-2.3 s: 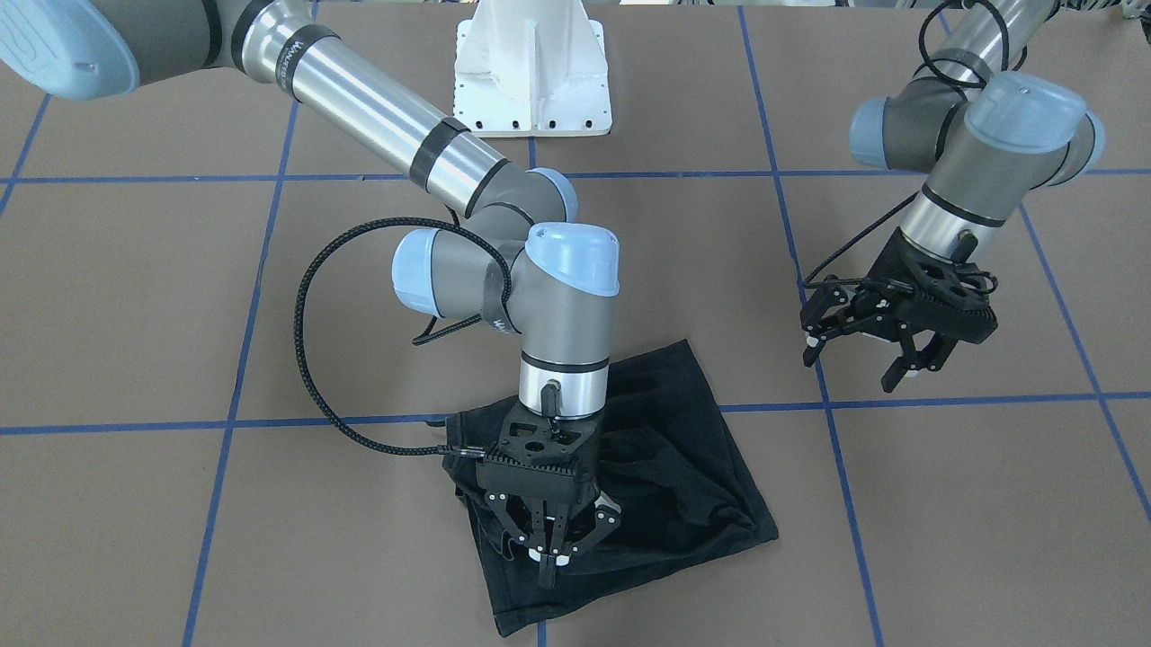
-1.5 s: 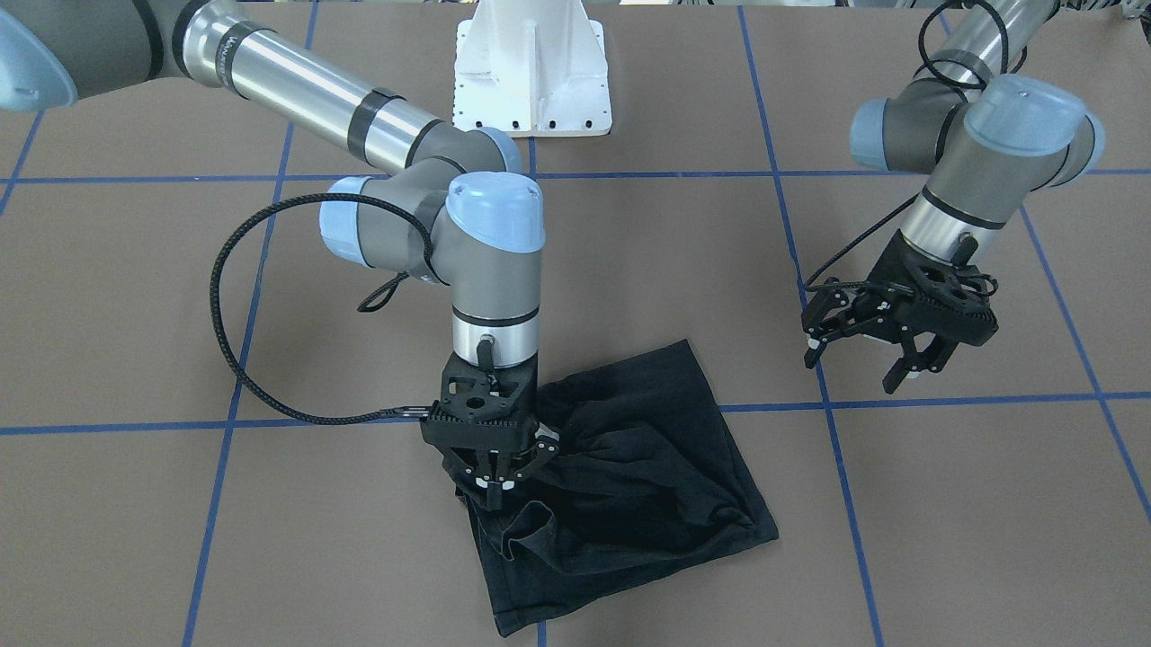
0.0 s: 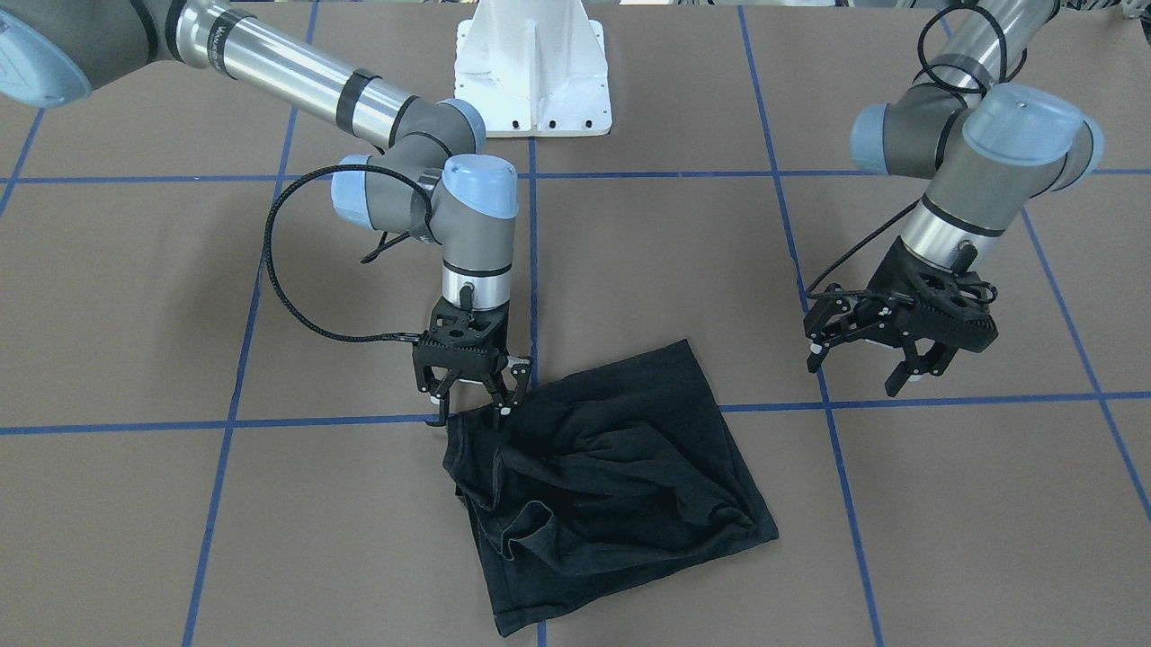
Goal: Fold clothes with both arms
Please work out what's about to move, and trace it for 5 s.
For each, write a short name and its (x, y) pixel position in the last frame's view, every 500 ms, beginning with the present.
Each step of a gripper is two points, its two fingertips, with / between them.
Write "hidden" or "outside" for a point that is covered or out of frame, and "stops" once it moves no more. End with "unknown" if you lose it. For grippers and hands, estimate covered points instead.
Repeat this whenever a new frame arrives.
black folded garment: (611, 485) (585, 450) (558, 415) (531, 384) (518, 372) (518, 372) (518, 373) (518, 374) (517, 375) (514, 384) (511, 397)
robot's right gripper: (494, 428)/(447, 420) (465, 419)/(459, 418) (477, 341)/(472, 341) (445, 278)/(440, 278) (435, 275)/(429, 276) (467, 289)/(406, 299) (478, 310)/(417, 330) (467, 321)/(446, 330) (434, 357)/(433, 357) (452, 449)/(451, 450) (445, 481)/(428, 487)

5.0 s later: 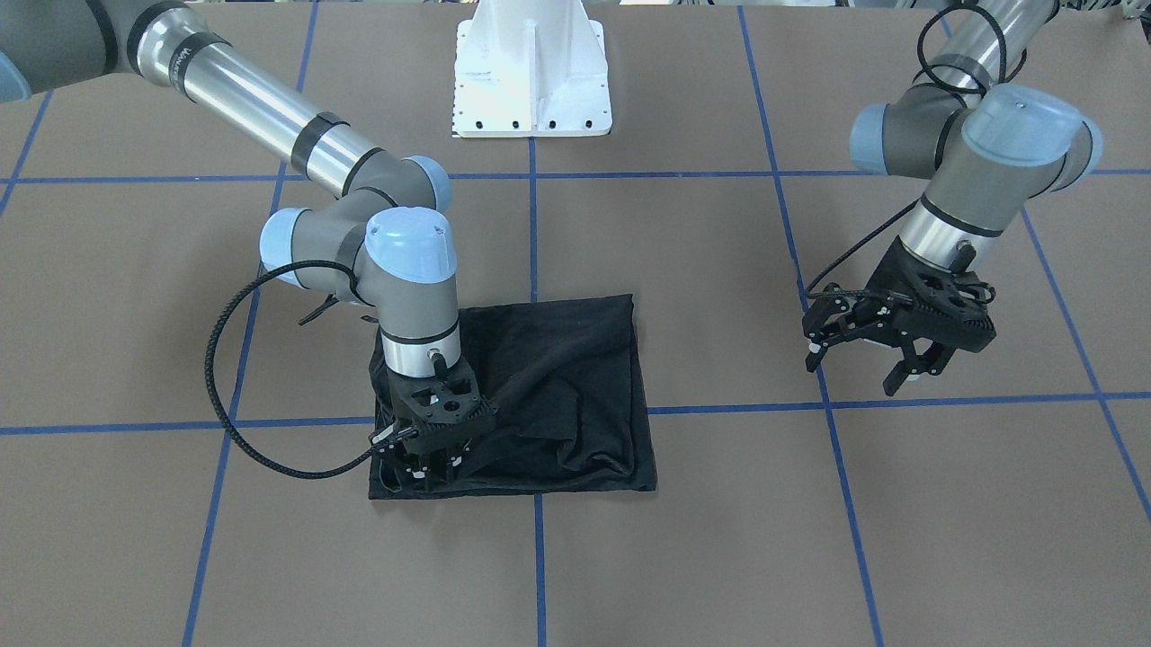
robot's left gripper: (883, 391)/(811, 369) (911, 387)/(834, 365) (1084, 378)/(990, 357) outside outside outside outside outside outside stops
robot's right gripper: (446, 481)/(432, 486) (378, 461)/(305, 480) (228, 356)/(135, 373) (12, 279)/outside outside outside outside outside outside outside outside

